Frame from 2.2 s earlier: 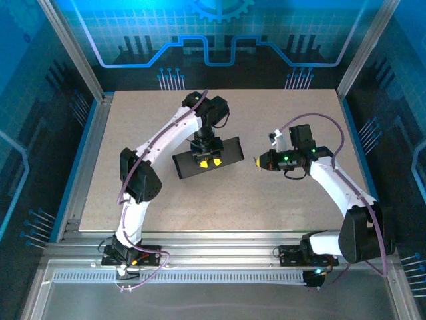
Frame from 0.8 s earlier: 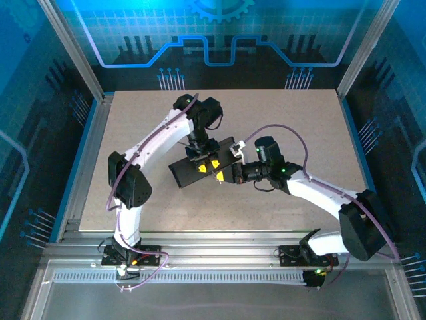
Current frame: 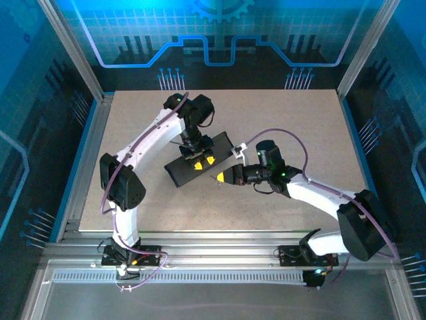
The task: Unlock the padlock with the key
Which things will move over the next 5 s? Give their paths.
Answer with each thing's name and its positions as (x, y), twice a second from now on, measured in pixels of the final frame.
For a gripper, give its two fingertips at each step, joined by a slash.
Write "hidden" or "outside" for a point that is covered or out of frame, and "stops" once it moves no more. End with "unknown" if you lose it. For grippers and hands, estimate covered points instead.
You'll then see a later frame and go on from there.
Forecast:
black metal box: (200, 159) (200, 159) (200, 159) (200, 159) (199, 159) (199, 159) (199, 157) (199, 158) (197, 161) (193, 164) (190, 165)
silver keys on a ring: (216, 179) (219, 175) (218, 173) (216, 172) (215, 171) (215, 171) (215, 169) (215, 169) (214, 167) (212, 169) (211, 169)
robot's right gripper: (219, 178)/(219, 178) (222, 174)/(222, 174) (220, 170)/(220, 170) (218, 169)/(218, 169) (218, 169)/(218, 169) (217, 168)/(217, 168) (217, 166)/(217, 166) (217, 166)/(217, 166) (218, 164)/(218, 164) (215, 166)/(215, 166) (213, 165)/(213, 165)

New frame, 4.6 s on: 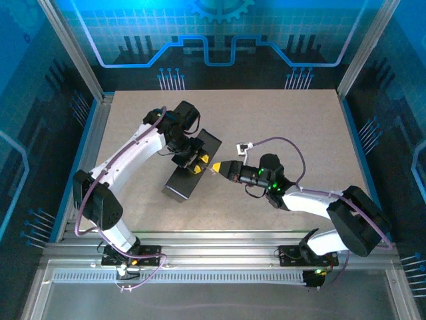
robot's right gripper: (214, 166)/(214, 166) (213, 165)/(213, 165) (210, 167)/(210, 167) (206, 174)/(206, 174) (215, 171)/(215, 171) (214, 177)/(214, 177) (211, 176)/(211, 176) (209, 174)/(209, 174) stops

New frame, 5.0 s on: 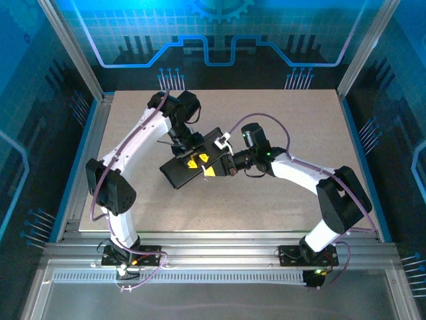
silver keys on a ring: (204, 172) (204, 172) (204, 171) (202, 170) (199, 168) (197, 167) (198, 167) (198, 167) (199, 165) stops
robot's left gripper: (198, 165)/(204, 162) (198, 166)/(204, 163) (198, 166)/(204, 163) (198, 165)/(204, 162) (197, 163)/(202, 159) (191, 165)/(196, 160) (192, 164)/(197, 160) (192, 164)/(197, 160) (192, 165)/(197, 160) (192, 164)/(197, 159) (195, 158)/(199, 153)
robot's right gripper: (207, 173)/(207, 173) (207, 172)/(207, 172) (207, 171)/(207, 171) (205, 167)/(205, 167) (204, 162)/(204, 162) (212, 167)/(214, 164) (213, 170)/(216, 164) (202, 167)/(205, 161) (200, 169)/(202, 163) (199, 167)/(200, 165) (204, 156)/(204, 156)

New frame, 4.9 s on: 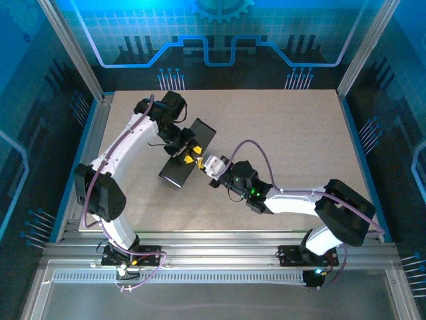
robot's right gripper: (201, 160)/(201, 160) (211, 153)/(211, 153) (211, 157)/(214, 153) (208, 167)/(212, 159) (201, 168)/(202, 162) (201, 167)/(202, 161) (201, 165)/(201, 162) (198, 164)/(198, 163) (199, 162)/(199, 162) (199, 162)/(199, 161) (194, 159)/(196, 157)

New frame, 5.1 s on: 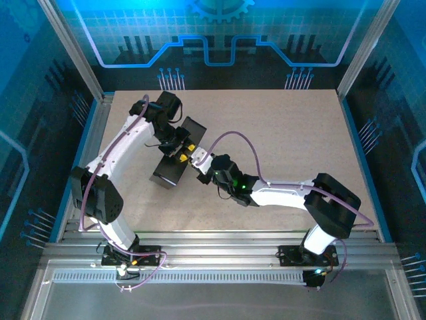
small brass padlock: (186, 152) (185, 152) (185, 152) (182, 147) (178, 143) (178, 142) (177, 141) (175, 142) stops
silver keys on a ring: (192, 159) (191, 160) (190, 160) (192, 151) (190, 144) (190, 143) (189, 142) (186, 145) (184, 145) stops
robot's left gripper: (188, 157)/(192, 152) (187, 157)/(192, 153) (191, 157)/(191, 156) (182, 154)/(189, 145) (166, 146)/(173, 138) (163, 148)/(170, 142) (159, 143)/(169, 135) (150, 155)/(163, 147) stops
robot's right gripper: (194, 159)/(196, 157) (194, 158)/(194, 158) (192, 157)/(192, 157) (197, 147)/(197, 147) (193, 146)/(193, 146) (199, 148)/(202, 149) (186, 130)/(194, 123) (184, 146)/(190, 136) (181, 144)/(185, 137) (178, 150)/(186, 142) (174, 138)/(182, 127)

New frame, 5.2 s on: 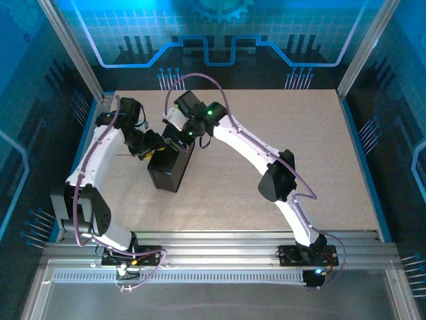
black metal box: (173, 155) (173, 155) (176, 157) (179, 160) (179, 160) (179, 160) (179, 160) (179, 160) (179, 159) (182, 156) (184, 153)
small brass padlock: (172, 141) (173, 140) (177, 144) (182, 149) (182, 149) (182, 149) (181, 148) (181, 148) (181, 148) (183, 146) (184, 145)
silver keys on a ring: (181, 145) (183, 144) (189, 148) (194, 153) (192, 154) (192, 154) (191, 153) (190, 153) (190, 152) (191, 150) (192, 149)
robot's left gripper: (153, 155)/(162, 149) (154, 155)/(163, 149) (165, 163)/(173, 158) (165, 163)/(174, 158) (165, 163)/(174, 158) (165, 163)/(174, 158) (165, 163)/(174, 158) (165, 163)/(174, 158) (165, 163)/(173, 158) (166, 163)/(174, 158) (170, 162)/(178, 157)
robot's right gripper: (175, 145)/(183, 134) (178, 140)/(181, 137) (183, 140)/(187, 137) (191, 142)/(200, 137) (189, 143)/(197, 141) (184, 141)/(193, 138) (184, 149)/(193, 145) (186, 154)/(192, 152) (187, 152)/(190, 151) (189, 153)/(192, 151) (191, 148)/(194, 147)

